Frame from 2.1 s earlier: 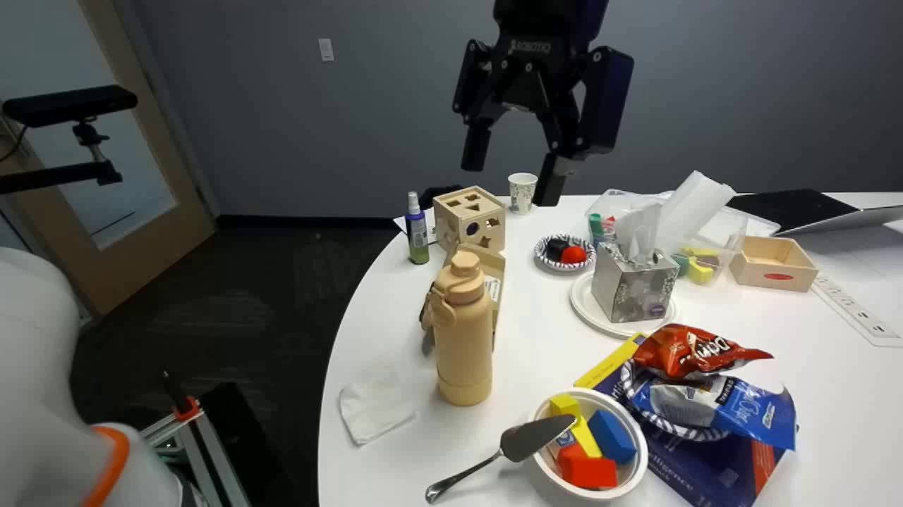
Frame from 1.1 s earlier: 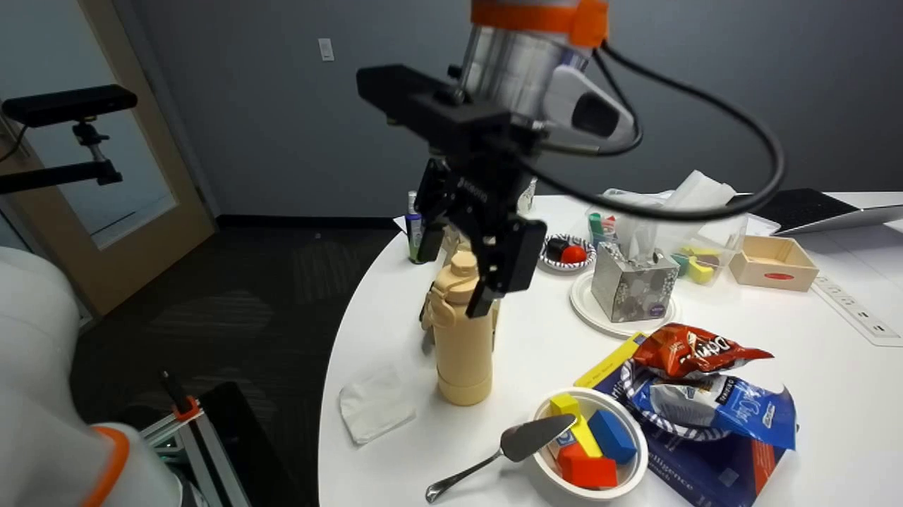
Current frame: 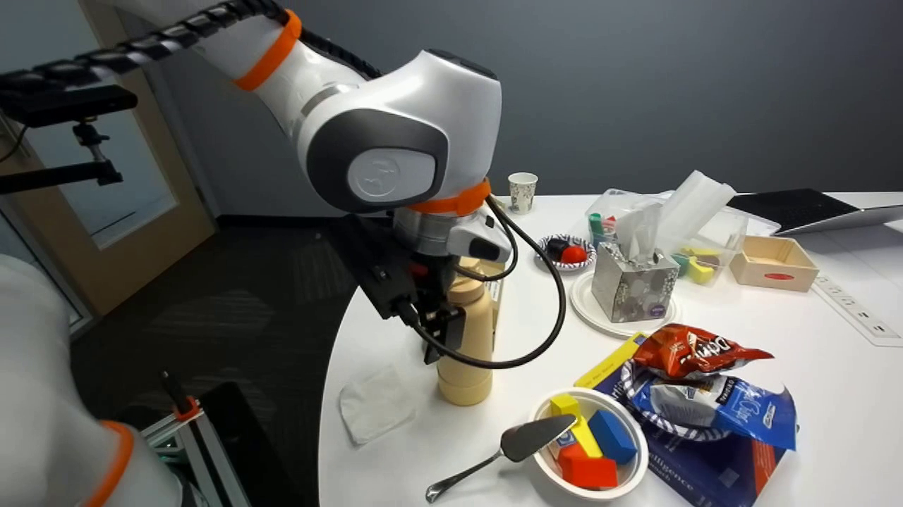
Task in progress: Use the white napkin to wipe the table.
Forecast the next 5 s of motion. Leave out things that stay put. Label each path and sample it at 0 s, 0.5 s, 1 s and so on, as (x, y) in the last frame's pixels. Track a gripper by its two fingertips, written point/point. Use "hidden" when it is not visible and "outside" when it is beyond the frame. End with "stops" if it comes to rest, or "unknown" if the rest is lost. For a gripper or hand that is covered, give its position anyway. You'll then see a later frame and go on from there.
gripper: (431, 360)/(399, 317) (420, 371)/(390, 329) (423, 373)/(396, 331) (432, 372)/(410, 332) (436, 378)/(417, 338) (438, 389)/(419, 352) (431, 392)/(413, 358) (400, 392)/(383, 364) (359, 374)/(345, 355) (333, 373)/(323, 355) (352, 393)/(343, 371)

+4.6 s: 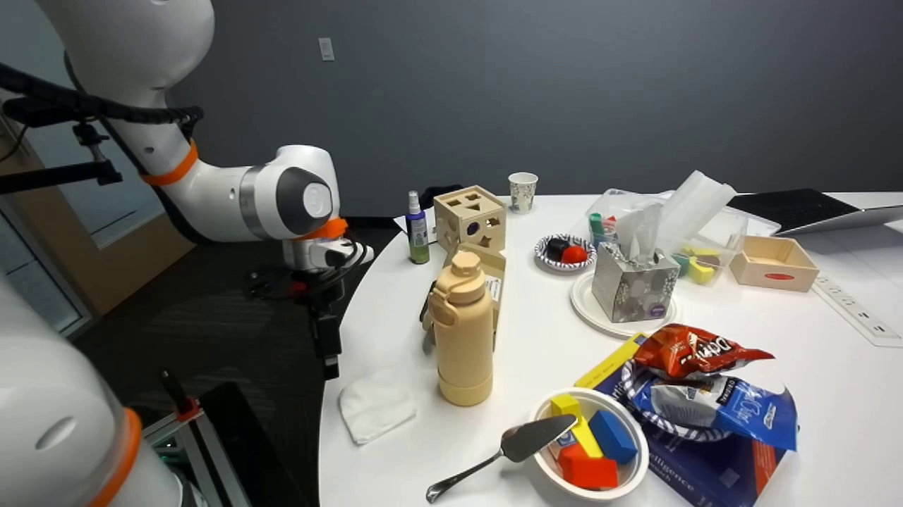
white napkin: (377, 404) (383, 411) (389, 419) (378, 397) (365, 372) (359, 359) (355, 355) (349, 354) (356, 347) (366, 325) (372, 306)
gripper: (333, 376)/(324, 357) (358, 398)/(349, 376) (378, 422)/(373, 407) (380, 410)/(380, 409) (359, 383)/(359, 382) (351, 366)/(351, 366) (347, 364)/(347, 364) (343, 368)/(342, 368) (347, 363)/(346, 363) (364, 331)/(363, 331) (372, 315)/(372, 315)

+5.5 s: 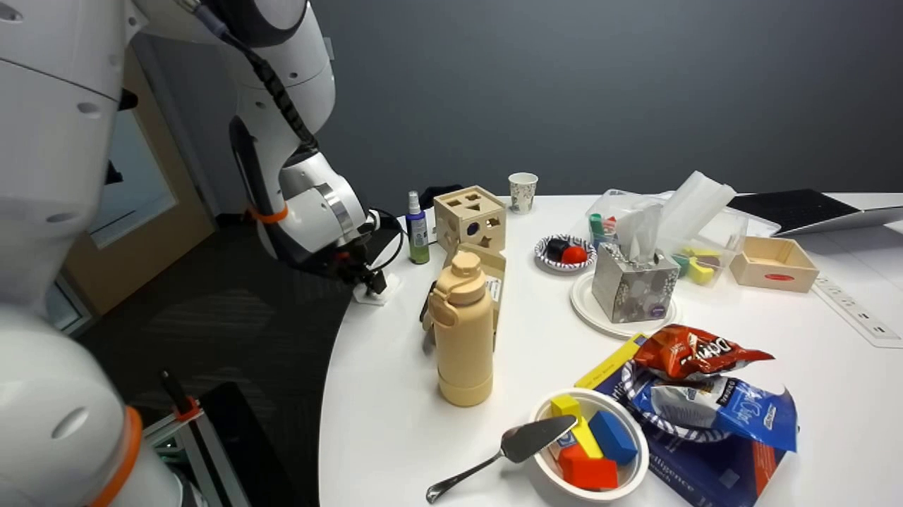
white napkin: (375, 289) (373, 291) (375, 304) (378, 317) (378, 308) (388, 287) (389, 277) (389, 293) (389, 310) (384, 323) (383, 308)
gripper: (373, 295)/(372, 295) (370, 302)/(370, 302) (370, 315)/(370, 315) (372, 336)/(372, 336) (373, 318)/(373, 318) (386, 297)/(386, 297) (382, 286)/(381, 286) (368, 297)/(368, 297) (383, 321)/(383, 321) (376, 342)/(376, 342) (376, 316)/(376, 316)

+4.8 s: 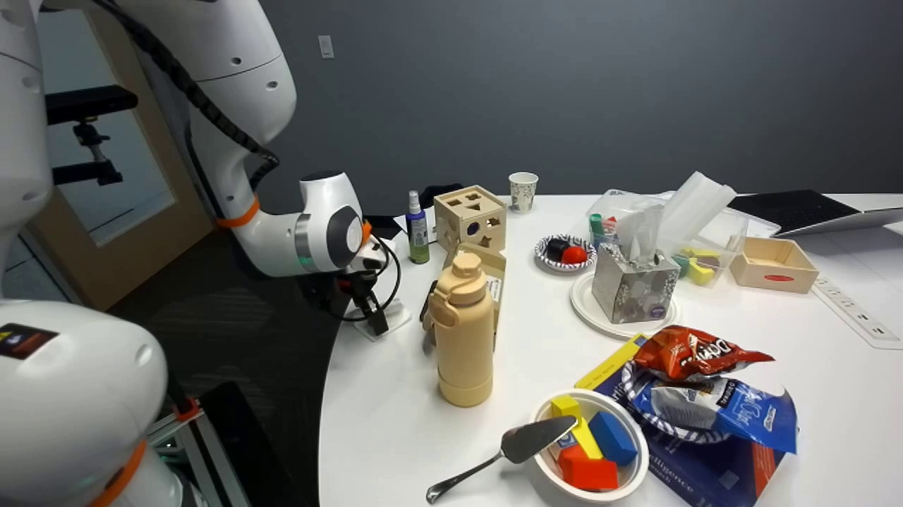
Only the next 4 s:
white napkin: (381, 317) (386, 294) (387, 291) (388, 289) (384, 317) (382, 341) (387, 364) (381, 405) (379, 416)
gripper: (375, 328)/(375, 328) (379, 304)/(379, 304) (371, 288)/(371, 288) (381, 299)/(380, 299) (375, 329)/(375, 329) (376, 348)/(376, 348) (380, 366)/(380, 366) (379, 373)/(381, 370) (373, 379)/(387, 364)

